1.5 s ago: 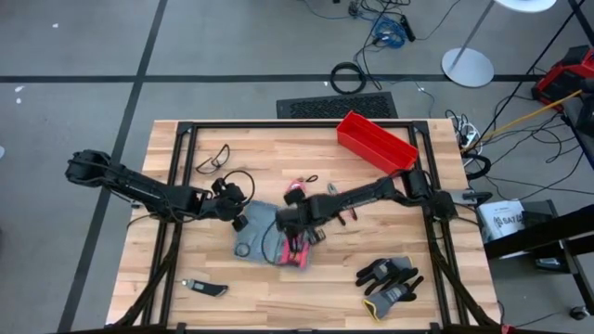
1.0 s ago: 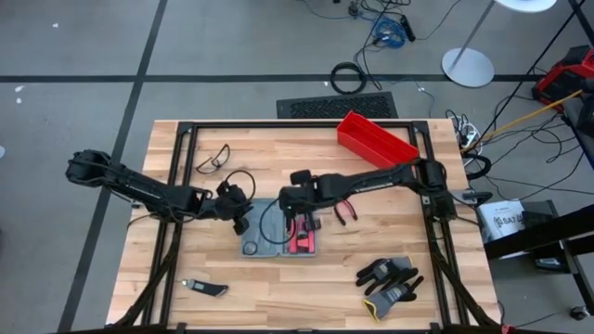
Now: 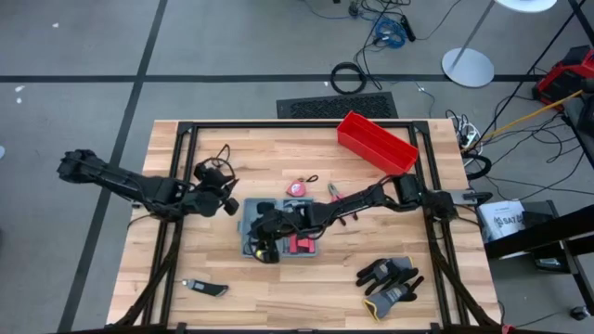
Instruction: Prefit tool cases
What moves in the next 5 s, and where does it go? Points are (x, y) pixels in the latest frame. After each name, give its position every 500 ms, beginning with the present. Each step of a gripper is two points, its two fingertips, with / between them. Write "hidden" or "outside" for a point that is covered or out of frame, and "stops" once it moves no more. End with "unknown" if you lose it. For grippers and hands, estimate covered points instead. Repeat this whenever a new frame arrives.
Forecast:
small roll of black tape: (251, 248) (252, 247) (253, 247) (252, 247) (251, 247) (252, 247) (251, 246) (251, 234) (253, 213) hidden hidden
robot's right gripper: (246, 243)/(246, 235) (248, 246)/(248, 238) (251, 241)/(251, 240) (246, 239)/(246, 239) (251, 243)/(251, 236) (251, 243)/(250, 235) (246, 238)/(246, 238) (255, 231)/(255, 231) (263, 187)/(263, 187) (255, 205)/(255, 205) (255, 211)/(254, 204)

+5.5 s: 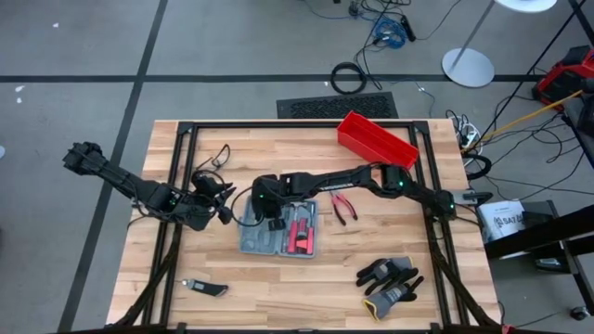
small roll of black tape: hidden hidden hidden hidden hidden hidden (256, 205) (269, 175) hidden (269, 175) (269, 175)
robot's left gripper: (234, 185)/(237, 188) (234, 185)/(236, 188) (234, 185)/(237, 188) (234, 185)/(237, 188) (234, 185)/(237, 188) (234, 185)/(237, 188) (234, 185)/(237, 188) (234, 185)/(237, 189) (235, 185)/(237, 189) (241, 189)/(244, 193) (246, 192)/(249, 196)
robot's right gripper: (261, 211)/(261, 206) (263, 209)/(263, 209) (259, 205)/(259, 205) (261, 208)/(260, 201) (260, 210)/(259, 204) (261, 209)/(261, 208) (259, 193)/(259, 193) (270, 178)/(271, 170) (299, 214)/(298, 206) (315, 225)/(315, 215) (325, 213)/(328, 204)

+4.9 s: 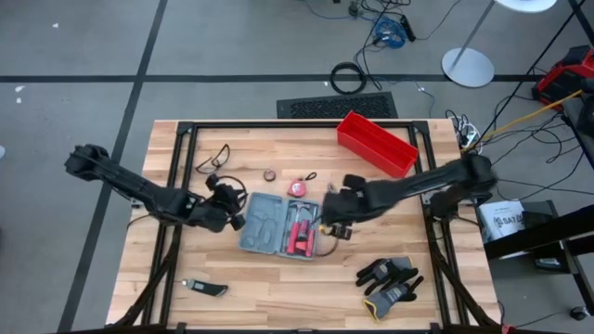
gray plastic tool case: (280, 225) (282, 227) (283, 229) (285, 231) (292, 234) (299, 238) (301, 239) (301, 240) (300, 241) stops
hex key set in pink holder: (302, 244) (304, 245) (306, 245) (309, 246) (316, 248) (323, 249) hidden hidden hidden (323, 250) (323, 250)
pink-handled screwdriver: (294, 230) (296, 231) (298, 232) (300, 233) (306, 236) (312, 238) stops
robot's left gripper: (247, 191)/(249, 195) (233, 188)/(236, 191) (236, 203)/(238, 206) (250, 222)/(252, 225) (252, 236)/(254, 239) (259, 234)/(260, 237) (261, 232)/(262, 235) (261, 229)/(263, 232) stops
robot's right gripper: (335, 210)/(338, 201) (314, 221)/(316, 213) (315, 222)/(317, 215) (319, 225)/(321, 217) (335, 236)/(337, 229) (324, 247)/(325, 236) (322, 257)/(324, 244) (326, 247)/(328, 234) (331, 253)/(333, 240) (323, 246)/(323, 246) (321, 248)/(321, 245)

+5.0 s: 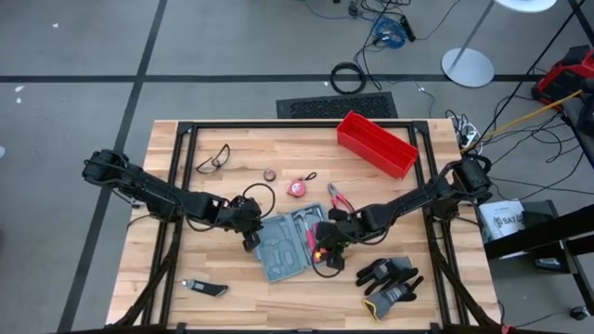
robot's right gripper: (321, 248)/(321, 245) (317, 249)/(318, 242) (313, 244)/(313, 244) (331, 204)/(331, 204) (324, 195)/(325, 190) (325, 226)/(325, 221) (314, 235)/(317, 227) (315, 236)/(318, 228) (312, 230)/(312, 230) (314, 230)/(317, 223) (314, 236)/(319, 228)

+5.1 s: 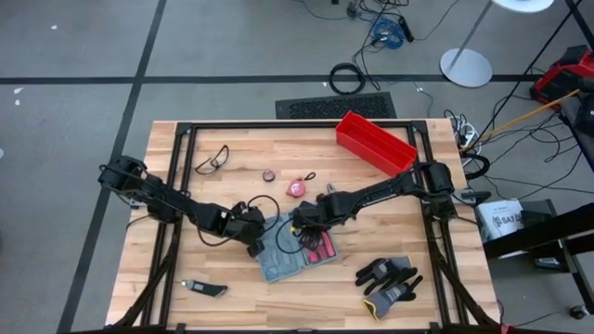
gray plastic tool case: (294, 242) (294, 242) (297, 242) (298, 242) (301, 236) (298, 235) (299, 234) (300, 231) (301, 229) stops
pink tape measure: (297, 188) (297, 188) (297, 188) (297, 188) (297, 188) (297, 188) (297, 187) (293, 184) (291, 183) (290, 181) (287, 179)
hex key set in pink holder: (322, 250) (322, 250) (324, 250) (325, 249) (330, 237) (328, 236) (329, 235) (329, 228) (329, 225) (329, 222) (329, 220)
pink-handled screwdriver: (308, 239) (308, 239) (311, 239) (312, 239) (314, 230) (311, 229) (312, 228) (313, 223) (312, 220) (312, 218) (310, 216)
robot's right gripper: (314, 237)/(319, 229) (315, 235)/(319, 228) (313, 229)/(313, 229) (316, 230)/(318, 225) (322, 220)/(326, 213) (313, 220)/(316, 213) (316, 217)/(318, 211) (321, 209)/(321, 209) (319, 209)/(319, 209) (316, 206)/(316, 206) (312, 202)/(312, 202)

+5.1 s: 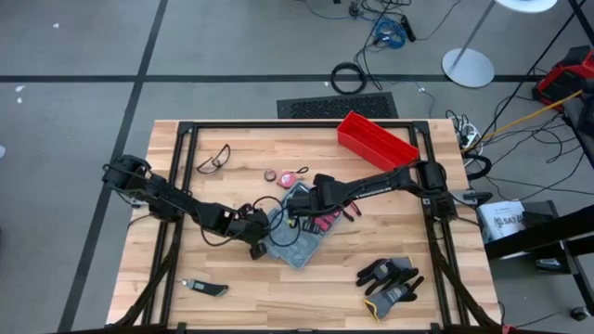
gray plastic tool case: (300, 225) (300, 225) (300, 226) (298, 232) (290, 242) (283, 253) (279, 258) (280, 258) (279, 258) (279, 256) (283, 247)
pink-handled screwdriver: (310, 215) (310, 215) (310, 216) (309, 223) (303, 234) (297, 246) (294, 253) (294, 252) (293, 251) (291, 245) (292, 235)
robot's left gripper: (264, 235)/(264, 236) (264, 236)/(264, 236) (264, 236)/(264, 236) (264, 236)/(264, 237) (258, 255)/(258, 255) (243, 258)/(243, 258) (248, 251)/(248, 251) (250, 253)/(250, 253) stops
robot's right gripper: (311, 203)/(312, 202) (310, 208)/(312, 200) (310, 204)/(312, 198) (322, 205)/(323, 203) (336, 210)/(341, 198) (326, 228)/(328, 217) (309, 256)/(311, 244) (312, 269)/(315, 258) (313, 268)/(316, 258) (312, 252)/(313, 245) (313, 237)/(315, 231)

